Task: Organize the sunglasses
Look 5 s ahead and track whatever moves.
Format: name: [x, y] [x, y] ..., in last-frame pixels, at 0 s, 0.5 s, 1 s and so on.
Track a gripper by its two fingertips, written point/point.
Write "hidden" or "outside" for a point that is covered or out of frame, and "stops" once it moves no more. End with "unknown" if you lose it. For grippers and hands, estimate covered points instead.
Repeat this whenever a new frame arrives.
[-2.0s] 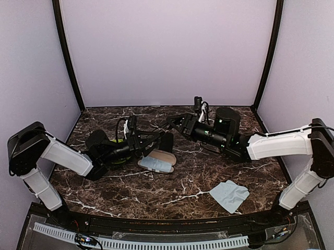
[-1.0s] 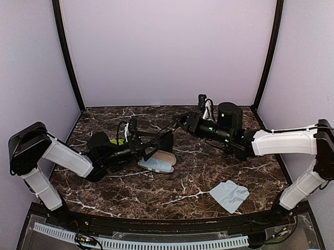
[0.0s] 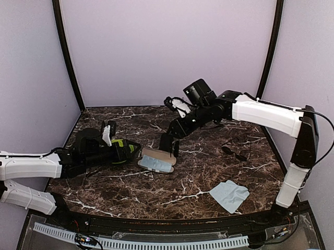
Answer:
dark round-lens sunglasses: [174, 147] [168, 152] [171, 156] [173, 159] [172, 158] [170, 158] [168, 158] [166, 157] [164, 157] [163, 157] [161, 156]
robot's left gripper: [126, 149]/[140, 145] [123, 154]/[137, 150] [122, 156]/[136, 153] [126, 159]/[139, 156] [131, 160]/[142, 158] [146, 161]/[154, 162] [150, 155]/[156, 156] [153, 155]/[162, 157] [157, 154]/[168, 157] [159, 154]/[173, 158] [159, 156]/[174, 160]
robot's right gripper: [167, 135]/[175, 130] [155, 145]/[161, 137] [161, 154]/[166, 145] [169, 152]/[173, 143] [167, 145]/[173, 138] [166, 144]/[172, 138] [166, 148]/[172, 143] [163, 147]/[169, 142] [160, 145]/[167, 141] [158, 149]/[165, 145] [155, 148]/[162, 144]

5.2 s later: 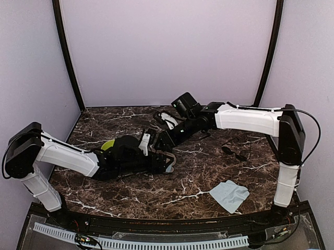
dark round-lens sunglasses: [160, 156] [158, 155] [156, 156] [155, 156] [155, 155] [154, 155] [154, 155] [153, 155] stops
robot's left gripper: [158, 155]/[173, 159] [154, 157]/[168, 160] [155, 157]/[167, 159] [155, 156]/[165, 157] [155, 155]/[162, 157] [153, 156]/[160, 157] [151, 159]/[157, 160] [150, 159]/[156, 160] [151, 155]/[156, 156] stops
robot's right gripper: [155, 148]/[162, 145] [155, 149]/[163, 146] [153, 151]/[161, 148] [151, 151]/[159, 148] [149, 150]/[158, 148] [149, 151]/[158, 148] [150, 149]/[160, 146] [155, 139]/[166, 137] [155, 140]/[166, 139] [148, 146]/[157, 145] [144, 144]/[153, 143]

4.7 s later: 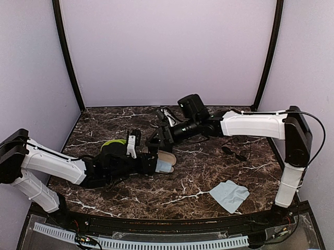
dark round-lens sunglasses: [152, 155] [149, 156] [144, 155] [140, 154] [139, 154] [142, 156] [148, 157] [155, 161] [158, 164] stops
robot's left gripper: [152, 155]/[157, 156] [150, 156]/[155, 157] [146, 154]/[150, 155] [140, 153]/[144, 153] [139, 153]/[143, 152] [142, 157]/[146, 155] [147, 158]/[151, 156] [152, 163]/[156, 159] [152, 162]/[156, 158] [139, 148]/[146, 143] [117, 146]/[129, 142]
robot's right gripper: [146, 145]/[155, 144] [146, 144]/[155, 143] [163, 137]/[175, 135] [168, 154]/[178, 150] [166, 156]/[172, 153] [163, 160]/[169, 158] [162, 163]/[169, 160] [163, 162]/[169, 159] [165, 162]/[172, 158] [161, 157]/[167, 154] [153, 167]/[159, 162]

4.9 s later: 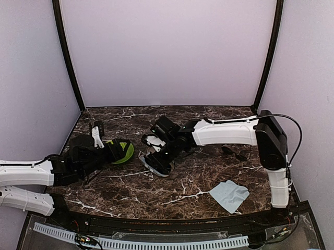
dark round-lens sunglasses: [158, 164] [158, 164] [158, 164] [158, 164] [158, 163] [157, 159] [157, 153] [160, 154] [166, 167] [166, 177] [165, 184]
robot's left gripper: [118, 146]/[129, 141] [116, 147]/[128, 143] [116, 150]/[128, 146] [116, 151]/[128, 148] [117, 153]/[129, 149] [119, 155]/[130, 151] [121, 155]/[133, 152] [131, 145]/[144, 156] [152, 147]/[155, 173] [155, 163]/[148, 189] [160, 169]/[152, 187]
robot's right gripper: [153, 166]/[159, 161] [156, 167]/[161, 162] [157, 170]/[162, 166] [158, 170]/[161, 167] [159, 169]/[160, 167] [159, 166]/[160, 165] [157, 158]/[158, 157] [165, 158]/[165, 158] [168, 172]/[169, 171] [170, 182]/[170, 182] [166, 186]/[166, 186]

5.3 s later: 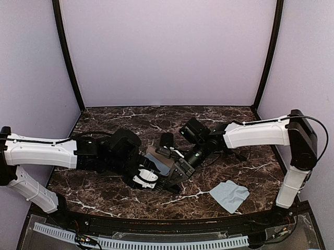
dark round-lens sunglasses: [164, 184] [165, 185] [163, 185] [162, 185] [159, 185] [154, 187] [150, 189] [148, 190] [145, 186] [142, 179] [146, 170]
open tan glasses case: [158, 161] [158, 161] [158, 161] [158, 161] [158, 161] [158, 161] [158, 161] [158, 161] [163, 163] [167, 164] [169, 163]
folded light blue cloth: [155, 165] [155, 165] [155, 165] [155, 165] [155, 165] [155, 165] [155, 165] [156, 165] [162, 167] [166, 168] [168, 166]
robot's left gripper: [159, 172]/[153, 185] [160, 173]/[155, 183] [159, 175]/[156, 182] [157, 177]/[154, 182] [152, 178]/[150, 184] [142, 185]/[141, 191] [139, 187]/[138, 193] [140, 187]/[139, 194] [142, 186]/[140, 194] [144, 185]/[144, 190] [152, 173]/[153, 176]
robot's right gripper: [166, 186]/[166, 186] [166, 187]/[167, 187] [167, 187]/[167, 187] [166, 187]/[168, 187] [170, 165]/[174, 165] [170, 158]/[179, 155] [167, 162]/[172, 159] [170, 163]/[172, 162] [176, 157]/[178, 156] [184, 164]/[185, 163] [183, 163]/[184, 161]

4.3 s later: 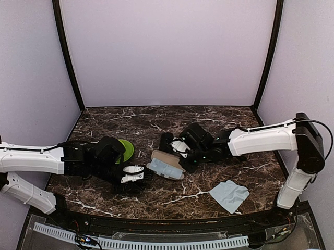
dark round-lens sunglasses: [140, 182] [144, 174] [148, 166] [149, 162] [152, 161] [156, 163] [158, 164] [159, 164] [159, 165] stops
robot's left gripper: [142, 183]/[141, 190] [148, 182]/[148, 187] [153, 160]/[155, 162] [148, 152]/[150, 152] [151, 156]/[152, 155] [156, 158]/[157, 157] [159, 159]/[161, 157] [159, 162]/[160, 161] [158, 161]/[160, 159] [157, 162]/[160, 159] [157, 165]/[160, 161]

